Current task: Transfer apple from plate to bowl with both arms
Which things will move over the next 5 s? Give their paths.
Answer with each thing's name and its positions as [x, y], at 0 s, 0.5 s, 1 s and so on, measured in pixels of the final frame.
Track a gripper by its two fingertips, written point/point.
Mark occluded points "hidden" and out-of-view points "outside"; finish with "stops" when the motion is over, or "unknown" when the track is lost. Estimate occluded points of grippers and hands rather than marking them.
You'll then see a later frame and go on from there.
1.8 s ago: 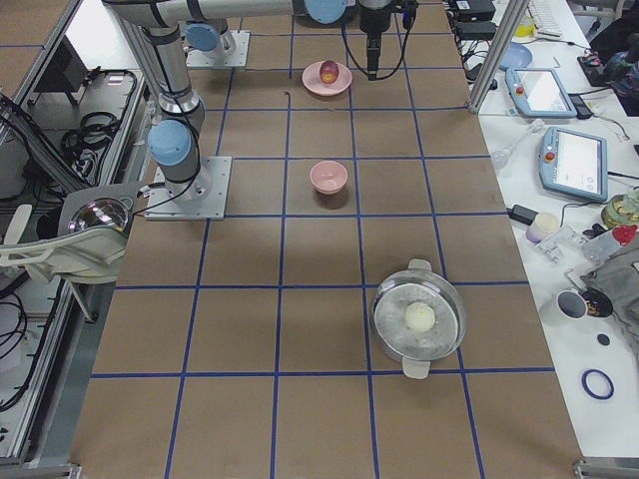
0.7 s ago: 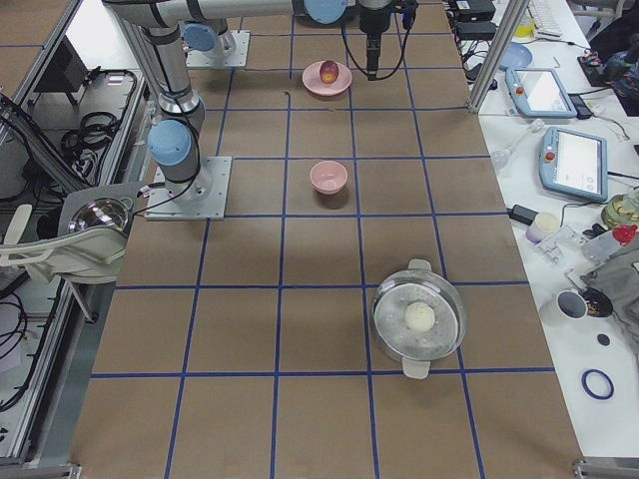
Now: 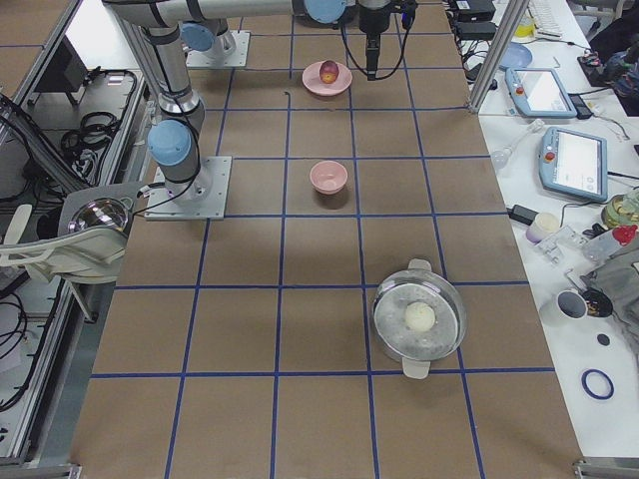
red apple: [329, 72] [329, 72] [329, 72] [329, 72] [329, 72] [331, 61] [333, 49] [336, 41] stops
small pink bowl: [329, 177] [329, 177] [329, 177] [329, 177] [329, 177] [329, 177] [329, 177] [342, 153] [342, 140] [338, 133] [334, 125]
robot's left gripper: [336, 20]/[336, 33] [330, 42]/[329, 55] [330, 53]/[329, 67] [330, 61]/[329, 75] [329, 65]/[328, 77] [331, 61]/[331, 71] [333, 46]/[333, 56] [336, 36]/[336, 46] stops
robot's right gripper: [373, 59]/[372, 79] [363, 69]/[361, 88] [353, 80]/[349, 99] [347, 117]/[345, 137] [331, 161]/[330, 182] [324, 183]/[323, 196] [327, 190]/[326, 192] [345, 171]/[345, 173] [340, 136]/[340, 137] [338, 130]/[338, 138] [362, 94]/[362, 115]

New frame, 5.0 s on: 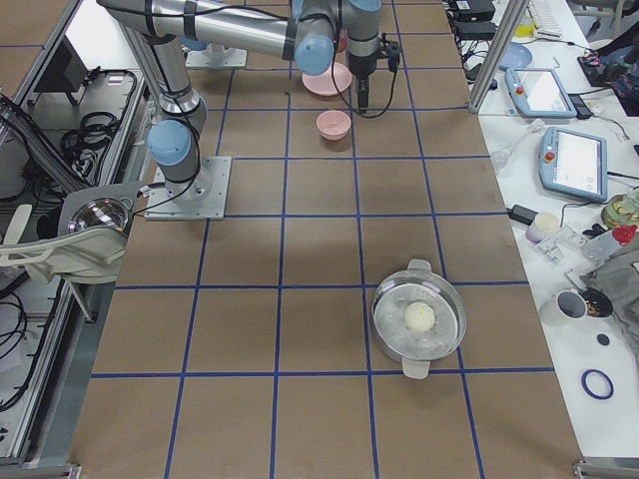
red apple: [337, 41] [332, 59] [329, 78] [328, 94] [330, 105] [332, 116] [333, 123] stops
robot's left gripper: [336, 37]/[336, 47] [330, 53]/[333, 61] [326, 76]/[332, 82] [325, 94]/[333, 100] [331, 110]/[338, 117] [330, 116]/[335, 124] [333, 110]/[337, 121] [338, 90]/[341, 103] [345, 25]/[344, 37] outside outside
robot's right gripper: [362, 91]/[363, 112] [362, 64]/[362, 85] stops

